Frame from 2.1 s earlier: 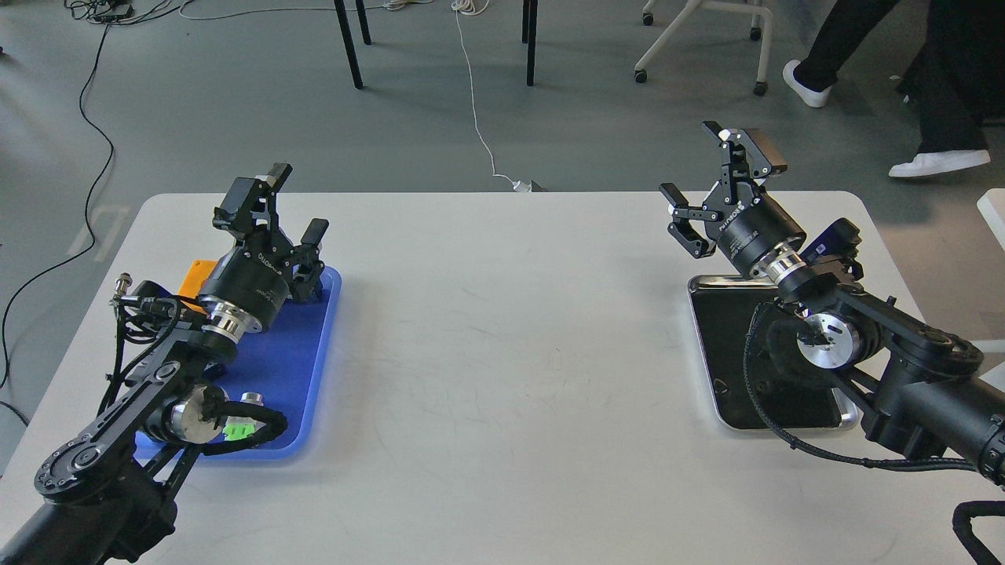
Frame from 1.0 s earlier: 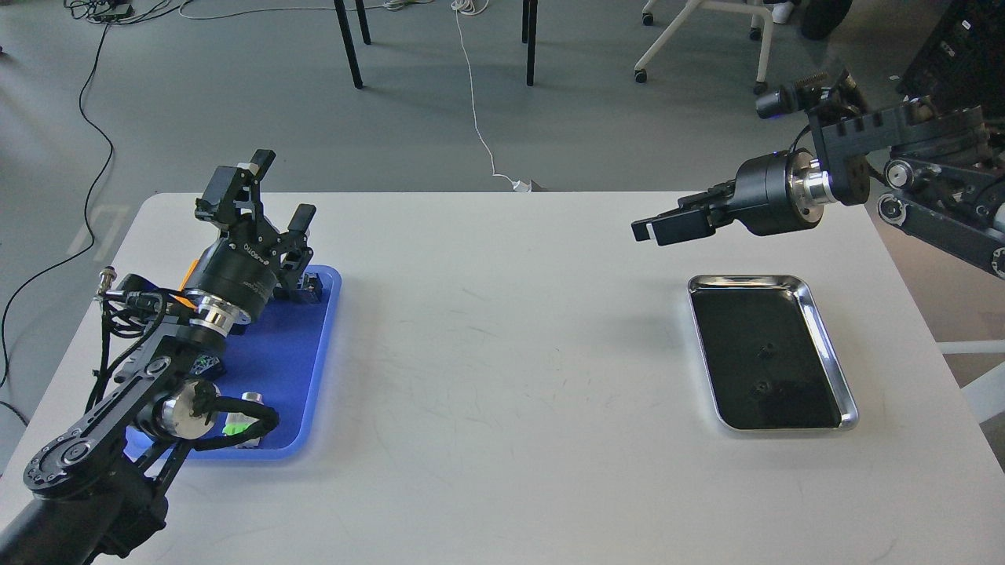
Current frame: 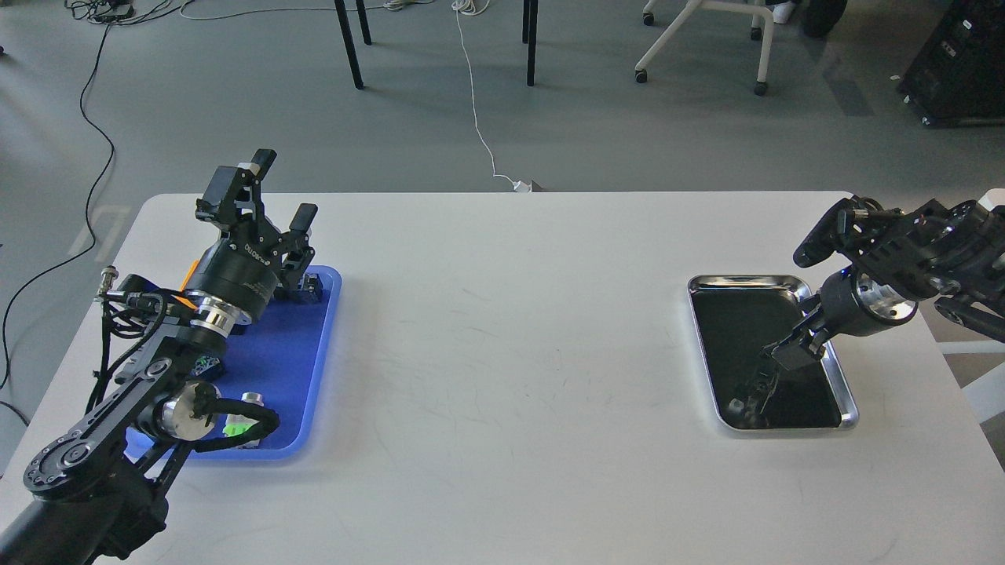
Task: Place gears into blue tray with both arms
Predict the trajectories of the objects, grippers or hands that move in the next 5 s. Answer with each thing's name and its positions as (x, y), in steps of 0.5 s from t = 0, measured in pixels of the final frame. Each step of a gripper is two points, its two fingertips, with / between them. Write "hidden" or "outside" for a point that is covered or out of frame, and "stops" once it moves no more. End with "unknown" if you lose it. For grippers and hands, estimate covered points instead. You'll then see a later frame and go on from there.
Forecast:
small black gear: (768, 348) hidden hidden hidden hidden hidden hidden hidden hidden hidden (501, 394)
robot's right gripper: (772, 352)/(802, 313) (750, 356)/(775, 329) (748, 360)/(773, 335) (749, 362)/(768, 345) (757, 361)/(768, 351) (754, 354)/(761, 348) (637, 285)/(643, 279) (526, 350)/(532, 341) (499, 383)/(506, 372) (494, 396)/(501, 385) (488, 405)/(511, 371)

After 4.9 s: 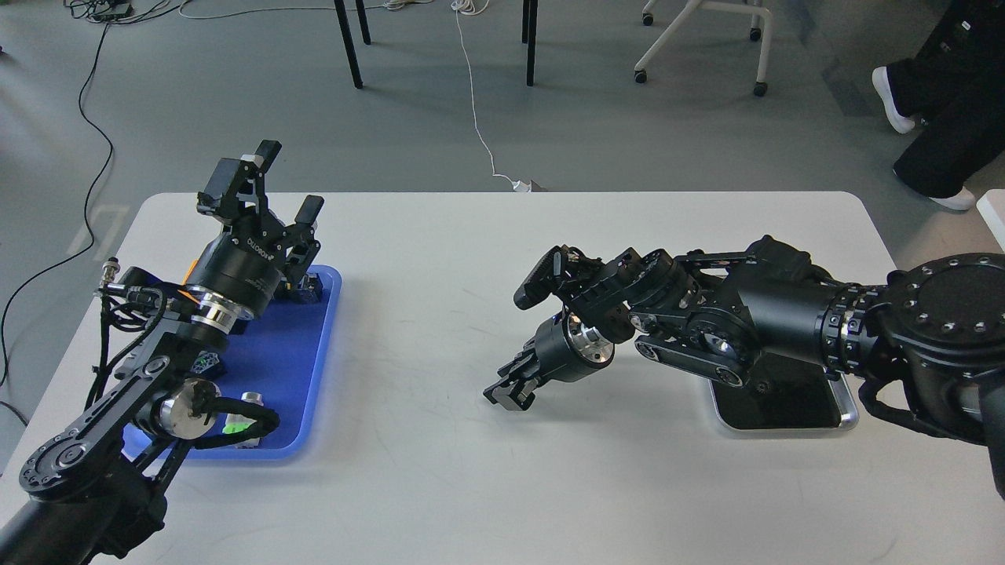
robot's left gripper: (271, 146)/(315, 196) (272, 143)/(317, 194) (301, 146)/(338, 196) (496, 314)/(464, 295) (529, 402)/(506, 346) (537, 421)/(517, 375) (524, 413)/(505, 376) (512, 404)/(506, 392) (511, 397)/(509, 392) (392, 314)/(388, 308) (325, 317)/(320, 311)
robot's right gripper: (489, 405)/(510, 373) (533, 317)/(571, 291) (652, 176)/(657, 224) (776, 150)/(733, 205) (805, 174)/(752, 225) stops

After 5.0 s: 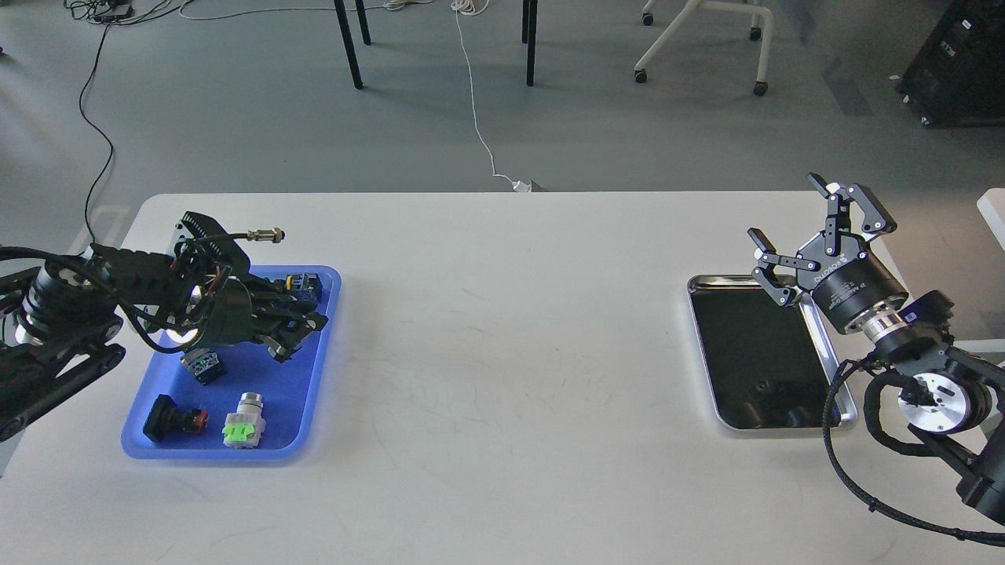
robot's left gripper: (324, 318)/(319, 312) (304, 329)/(297, 323) (300, 337)/(280, 318) (314, 331)/(283, 303) (452, 242)/(421, 240) (352, 143)/(380, 193) (315, 150)/(353, 202) stops
robot's right gripper: (808, 177)/(754, 227) (811, 175)/(756, 225) (811, 176)/(757, 226) (814, 177)/(759, 227) (813, 178)/(758, 228) (793, 183)/(750, 238) (724, 270)/(761, 279) (785, 386)/(820, 345) (764, 401)/(788, 370) (754, 397)/(773, 372) (749, 393)/(756, 385)

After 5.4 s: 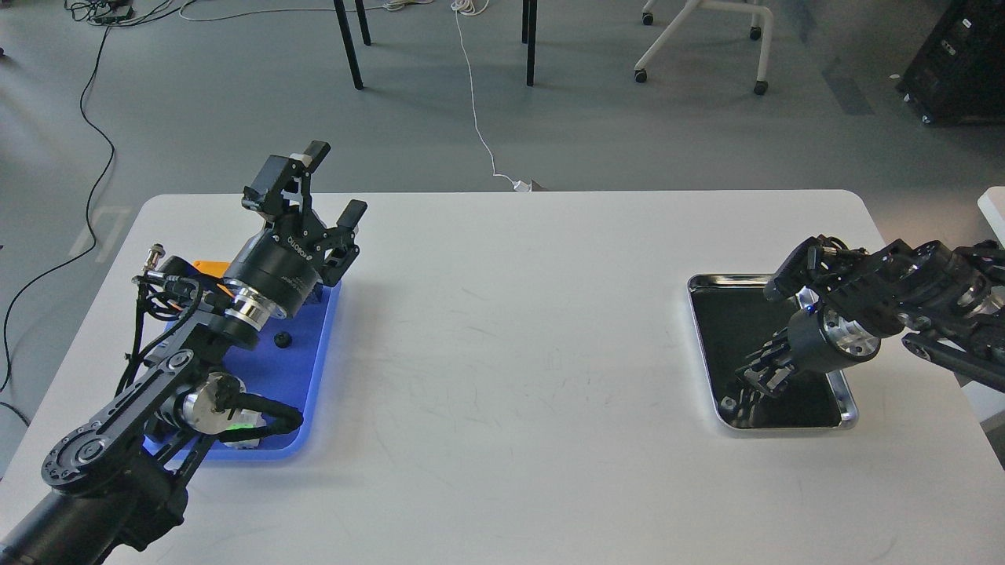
robot's left gripper: (320, 147)/(358, 201) (322, 146)/(360, 200) (323, 147)/(361, 201) (326, 148)/(364, 202) (326, 148)/(364, 202) (312, 145)/(351, 199) (352, 168)/(371, 216) (525, 391)/(497, 338) (528, 425)/(510, 366) (540, 430)/(524, 378) (528, 431)/(518, 396)
robot's right gripper: (746, 381)/(751, 374) (659, 306)/(665, 298) (545, 369)/(550, 358) (519, 410)/(523, 398) (513, 428)/(528, 389) (513, 320)/(551, 302) (682, 139)/(659, 199) (776, 145)/(726, 200) (809, 193)/(759, 243) (814, 193)/(763, 243) (819, 193)/(767, 243)

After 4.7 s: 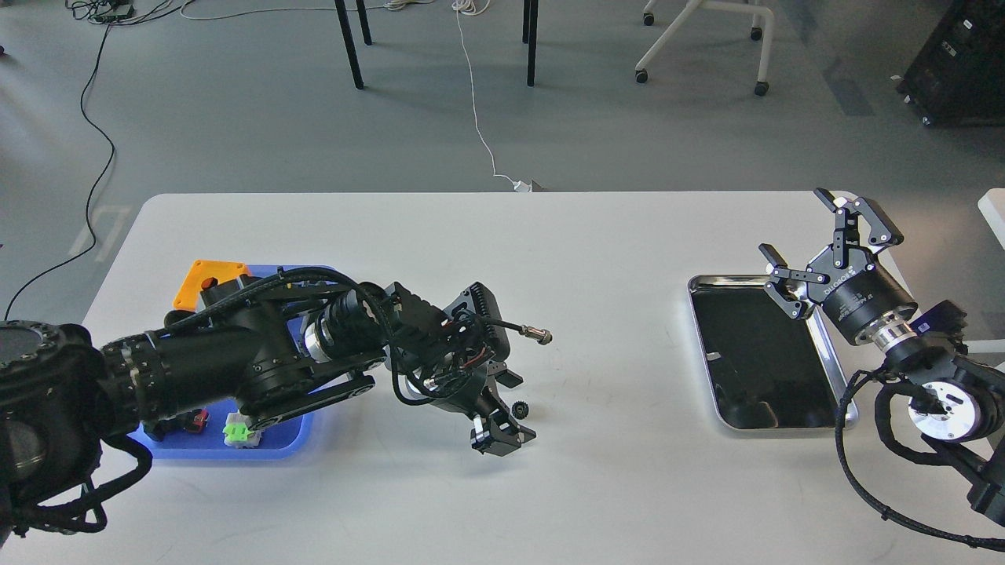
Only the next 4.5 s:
small black gear: (520, 410) hidden hidden hidden hidden hidden hidden (259, 370) stops
robot's left gripper: (530, 433)/(518, 392) (528, 432)/(517, 397) (526, 421)/(523, 414) (530, 387)/(528, 379) (377, 319)/(373, 311) (279, 355)/(274, 347) (271, 372)/(260, 354) (291, 357)/(262, 313) (419, 177)/(394, 190) (287, 150)/(317, 201)
robot's right gripper: (817, 192)/(766, 242) (819, 193)/(767, 243) (818, 193)/(766, 243) (817, 193)/(765, 243) (814, 194)/(763, 244) (814, 193)/(763, 244) (815, 193)/(764, 244) (816, 193)/(764, 243) (794, 152)/(740, 205) (757, 146)/(707, 201)

